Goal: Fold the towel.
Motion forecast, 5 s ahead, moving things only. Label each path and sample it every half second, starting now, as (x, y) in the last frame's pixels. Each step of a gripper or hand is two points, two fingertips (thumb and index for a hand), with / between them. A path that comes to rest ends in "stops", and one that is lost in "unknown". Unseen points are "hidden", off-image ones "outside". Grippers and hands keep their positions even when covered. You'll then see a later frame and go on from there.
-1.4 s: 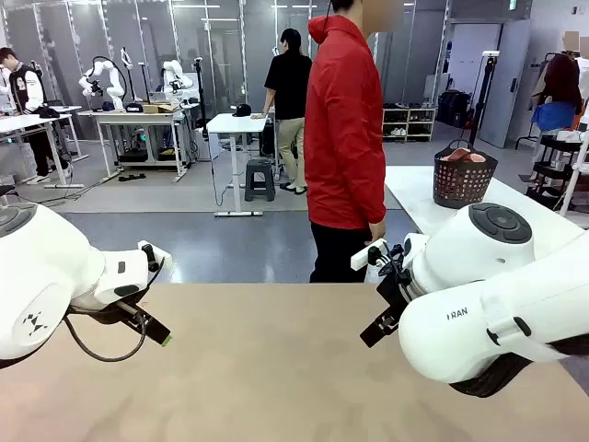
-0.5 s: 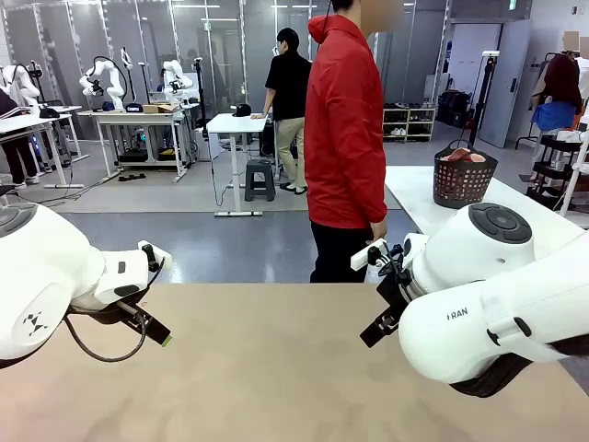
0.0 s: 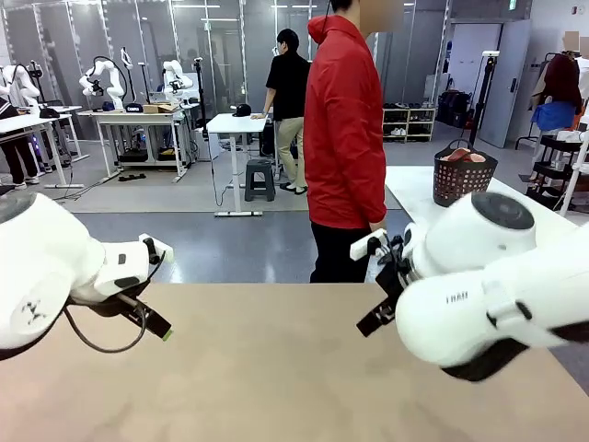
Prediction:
black perforated basket: (463, 178) (463, 178) (463, 178) (463, 178) (463, 178) (463, 178) (464, 178) (456, 176) (424, 172) (374, 199) (394, 261)
pink towel: (462, 173) (462, 173) (462, 173) (462, 173) (462, 173) (462, 173) (463, 173) (456, 172) (424, 170) (372, 194) (392, 256)
hand on the left: (383, 238)/(374, 244) (383, 238)/(372, 244) (384, 238)/(371, 243) (384, 237)/(370, 243) (384, 237)/(370, 243) (385, 237)/(371, 243) (366, 233)/(351, 238) (336, 233)/(325, 238) (281, 250)/(272, 255) (239, 256)/(233, 264) (242, 261)/(238, 269)
hand on the right: outside outside outside outside outside (416, 165)/(418, 172) (435, 160)/(432, 171) (430, 158)/(426, 169) (393, 158)/(391, 170) (373, 167)/(378, 177) (399, 219)/(409, 221)
robot's left gripper: (167, 336)/(138, 316) (133, 295)/(113, 288) outside outside outside stops
robot's right gripper: (395, 311)/(363, 332) (416, 255)/(387, 260) (524, 250)/(523, 222) outside outside stops

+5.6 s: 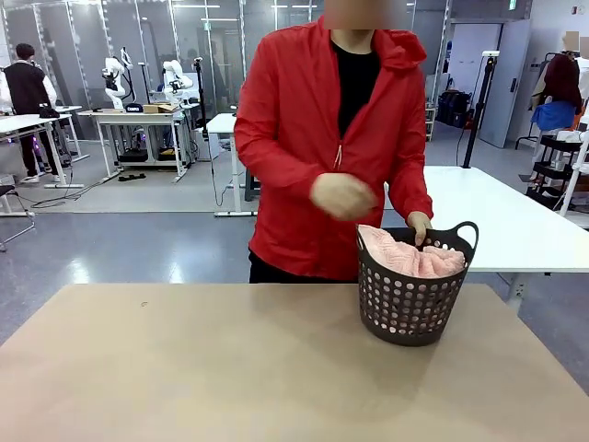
pink towel: (410, 278) (410, 291) (402, 249) (304, 175) (193, 195) (248, 292) (270, 331) (270, 331) (270, 331) (274, 316) (285, 278)
hand on the left: (370, 203)/(373, 210) (423, 271)/(419, 284) (396, 215)/(395, 226) (268, 120)/(270, 125) (179, 139)/(166, 142) (246, 238)/(225, 261) (277, 273)/(253, 296) (262, 275)/(252, 290) (269, 275)/(264, 292) (276, 238)/(275, 246) (279, 234)/(272, 245)
hand on the right: (418, 244)/(428, 240) (415, 244)/(426, 240) (419, 243)/(427, 240) (420, 243)/(428, 241) (422, 244)/(429, 241) (424, 243)/(430, 241) (392, 213)/(408, 213) (301, 240)/(300, 248) (279, 257)/(274, 266) (287, 227)/(281, 235) (308, 158)/(301, 168)

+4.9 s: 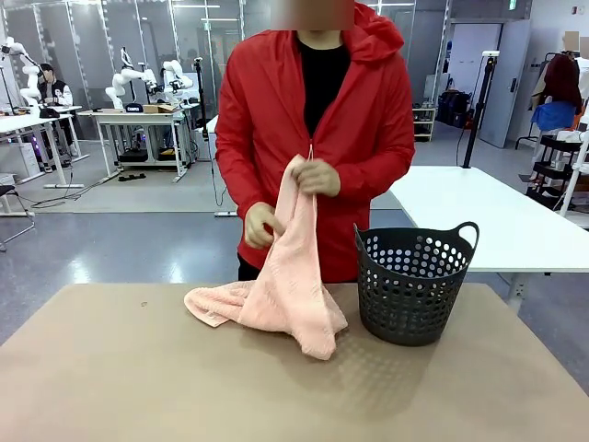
pink towel: (283, 281) (297, 267) (261, 265) (252, 262) (259, 266) (266, 265) (272, 262) stops
hand on the left: (283, 231)/(272, 241) (267, 243)/(271, 259) (167, 192)/(171, 204) (128, 190)/(140, 207) (134, 196)/(148, 214) (140, 197)/(154, 214) (149, 187)/(161, 203) (151, 188)/(162, 205) (153, 188)/(164, 206) stops
hand on the right: (299, 165)/(293, 174) (342, 133)/(334, 142) (328, 194)/(320, 204) (344, 194)/(333, 211) (367, 204)/(356, 221) (379, 204)/(368, 219) (391, 194)/(383, 211) (393, 196)/(386, 212) (395, 197)/(389, 214) (397, 198)/(390, 215) (397, 193)/(391, 209)
robot's left gripper: outside outside outside outside outside outside outside outside outside outside (48, 172)/(70, 113)
robot's right gripper: outside outside outside outside outside outside outside outside (535, 115)/(544, 157) (537, 113)/(548, 155) (453, 114)/(469, 157)

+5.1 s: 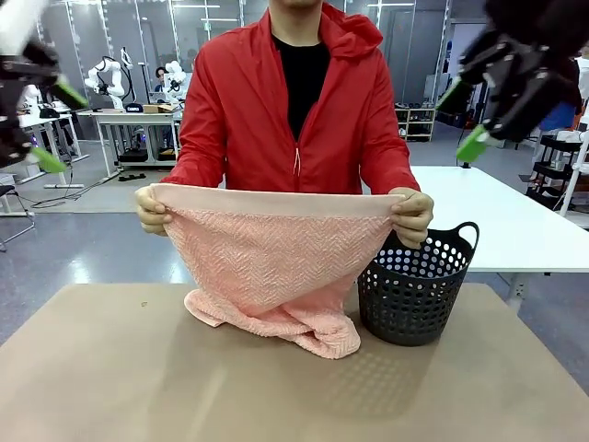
pink towel: (277, 262) (277, 261) (277, 260) (277, 258) (277, 258) (277, 259) (277, 260) (278, 261) (279, 262) (285, 262) (301, 240)
hand on the left: (156, 190)/(167, 208) (155, 187)/(165, 203) (154, 184)/(163, 198) (154, 182)/(164, 196) (155, 181)/(165, 196) (154, 182)/(164, 197) (158, 194)/(163, 209) (179, 251)/(171, 266) (200, 307)/(178, 323) (241, 251)/(235, 260) (279, 126)/(269, 142)
hand on the right: (398, 192)/(391, 208) (398, 189)/(390, 204) (399, 187)/(391, 201) (399, 186)/(390, 198) (400, 185)/(391, 197) (400, 185)/(390, 197) (399, 185)/(389, 196) outside outside outside (322, 185)/(318, 192)
robot's left gripper: (68, 168)/(89, 110) (139, 169)/(166, 122) (173, 181)/(196, 142) (180, 203)/(200, 169) (188, 212)/(202, 188) (191, 216)/(201, 199) (197, 209)/(198, 207) stops
robot's right gripper: (439, 115)/(454, 157) (397, 123)/(414, 164) (381, 139)/(396, 175) (366, 168)/(377, 200) (361, 202)/(365, 216) (360, 217)/(361, 221) stops

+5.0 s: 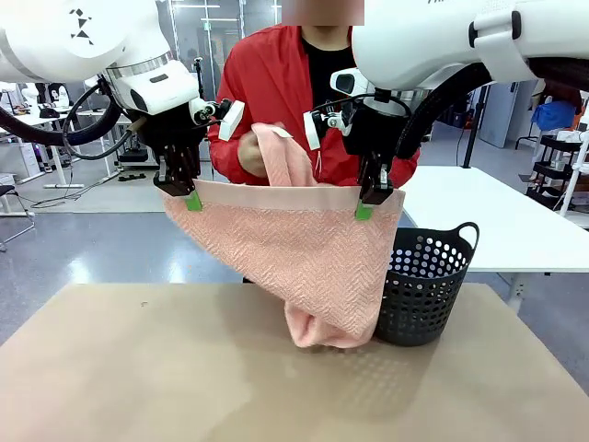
pink towel: (301, 240) (282, 210) (289, 206) (295, 230) (285, 234) (278, 252) (278, 251) (279, 235) (281, 226) (281, 252) (279, 257)
hand on the left: (279, 126)/(269, 142) (258, 78)/(251, 90) (273, 85)/(279, 100) (310, 139)/(316, 150) (264, 137)/(271, 146) (274, 145)/(272, 155) (233, 197)/(235, 208) (219, 155)/(218, 166) (209, 115)/(205, 126) (177, 171)/(174, 185) (158, 170)/(149, 191)
hand on the right: (322, 185)/(318, 192) (347, 128)/(340, 140) (354, 92)/(345, 100) (313, 104)/(297, 96) (294, 127)/(289, 131) (296, 148)/(295, 158) (301, 154)/(293, 166) (339, 134)/(331, 147) (377, 122)/(373, 136) (387, 164)/(387, 180) (395, 181)/(397, 201)

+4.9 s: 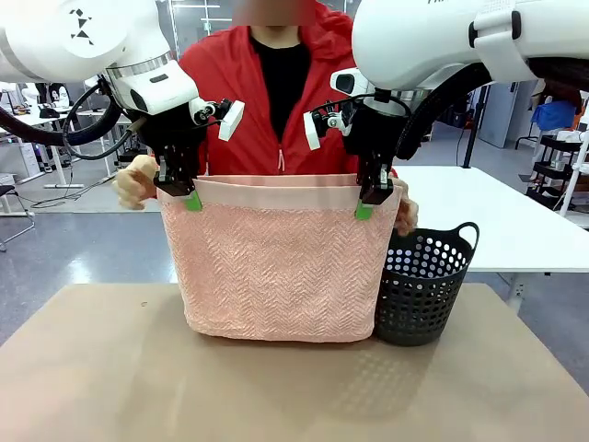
hand on the left: (158, 169)/(147, 191) (158, 173)/(155, 192) (158, 176)/(163, 193) (158, 173)/(168, 188) (157, 164)/(166, 179) (155, 163)/(164, 177) (154, 163)/(163, 177) (153, 164)/(162, 178) (153, 164)/(161, 178) (155, 179)/(170, 193) (179, 234)/(195, 249)
hand on the right: (396, 181)/(399, 202) (394, 181)/(393, 198) (392, 181)/(388, 195) (388, 173)/(382, 185) (385, 166)/(377, 179) (386, 166)/(379, 179) (389, 168)/(382, 180) (392, 168)/(384, 180) (392, 168)/(384, 179) (382, 181)/(368, 193) (362, 228)/(345, 244)
robot's left gripper: (198, 208)/(198, 208) (198, 208)/(198, 208) (191, 215)/(202, 196) (187, 187)/(198, 161) (165, 156)/(178, 113) (177, 173)/(189, 133) (189, 186)/(202, 153) (196, 191)/(202, 179) (196, 192)/(198, 186) stops
robot's right gripper: (361, 217)/(361, 218) (361, 217)/(361, 218) (359, 204)/(364, 225) (363, 166)/(368, 196) (375, 128)/(380, 168) (361, 146)/(366, 184) (339, 153)/(345, 188) (341, 189)/(341, 193) (345, 193)/(346, 197) stops

